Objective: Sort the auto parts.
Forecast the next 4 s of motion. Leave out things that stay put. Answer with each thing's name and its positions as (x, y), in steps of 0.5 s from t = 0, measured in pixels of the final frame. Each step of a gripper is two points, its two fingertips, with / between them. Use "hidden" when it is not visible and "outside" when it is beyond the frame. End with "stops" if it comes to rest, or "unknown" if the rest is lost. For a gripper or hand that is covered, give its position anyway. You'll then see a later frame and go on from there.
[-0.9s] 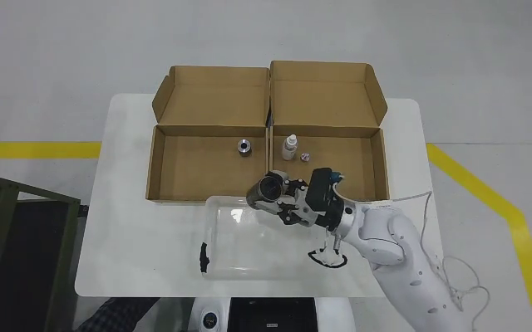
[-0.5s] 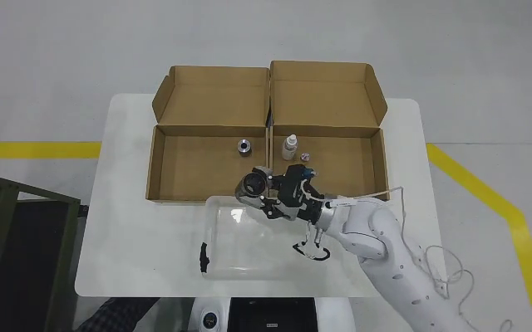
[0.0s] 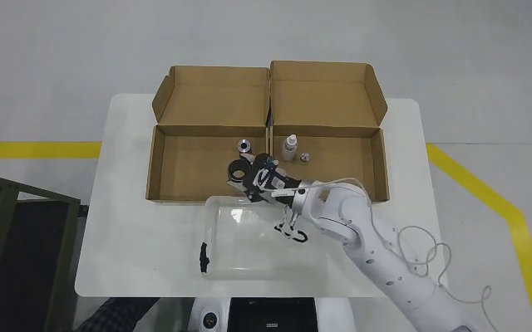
dark metal cylindrical sleeve: (239, 173) (240, 166) (246, 168) (248, 168) (249, 168) (249, 168) hidden (249, 168) (249, 168)
robot's right gripper: (228, 182)/(240, 159) (231, 173)/(243, 153) (232, 172)/(243, 153) (235, 173)/(245, 154) (237, 174)/(247, 155) (234, 175)/(249, 148) (231, 180)/(251, 144) (269, 196)/(302, 147) (332, 196)/(377, 157)

